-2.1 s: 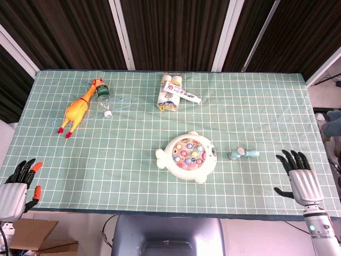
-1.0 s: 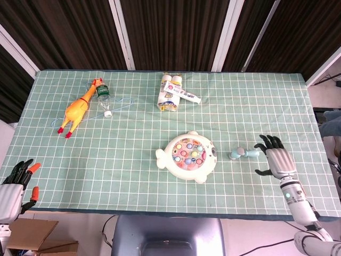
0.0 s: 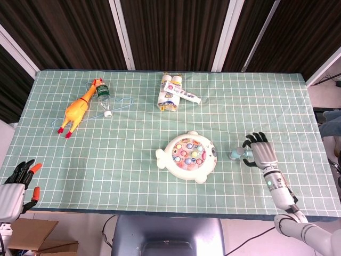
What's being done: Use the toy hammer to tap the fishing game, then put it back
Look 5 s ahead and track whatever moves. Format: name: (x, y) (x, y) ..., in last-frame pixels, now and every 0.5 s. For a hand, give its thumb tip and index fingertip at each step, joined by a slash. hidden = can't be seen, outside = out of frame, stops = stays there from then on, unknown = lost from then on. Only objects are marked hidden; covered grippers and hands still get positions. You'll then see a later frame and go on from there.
light blue toy hammer: (243, 153) (243, 153) (243, 153) (244, 153) (244, 151) (241, 150) (224, 149) (215, 147) (213, 147) (211, 146) (209, 146)
right robot hand: (244, 159)/(244, 147) (242, 157)/(243, 148) (242, 157)/(243, 148) (244, 156)/(245, 149) (244, 154)/(247, 148) (239, 154)/(244, 148) (222, 153)/(226, 146) (215, 151)/(218, 144) (214, 150)/(212, 142) (212, 149)/(209, 140) (210, 148)/(207, 139)

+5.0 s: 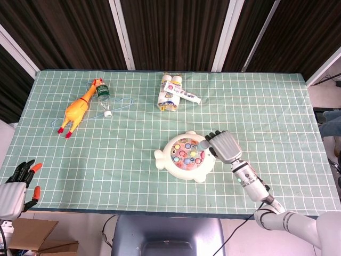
light blue toy hammer: (209, 146) (204, 149) (202, 151) (204, 149) (198, 154) (197, 156) (199, 155) (208, 154) (231, 157) (240, 162) (239, 163)
right robot hand: (210, 148)/(207, 139) (205, 151)/(201, 142) (204, 153)/(200, 144) (204, 151)/(200, 142) (198, 157)/(193, 148) (197, 159)/(193, 149) (199, 158)/(195, 149) (208, 157)/(204, 147) (231, 161)/(229, 151) (239, 166)/(238, 156) (239, 167)/(237, 157)

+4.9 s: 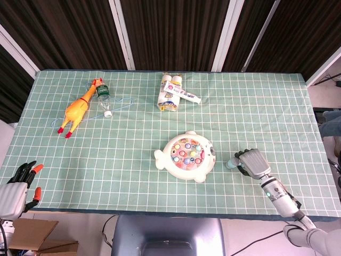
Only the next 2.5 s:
light blue toy hammer: (239, 163) (241, 165) (241, 164) (242, 165) stops
right robot hand: (238, 166)/(237, 156) (240, 167)/(238, 158) (242, 165)/(239, 159) (244, 167)/(239, 158) (246, 169)/(241, 159) (248, 166)/(244, 156)

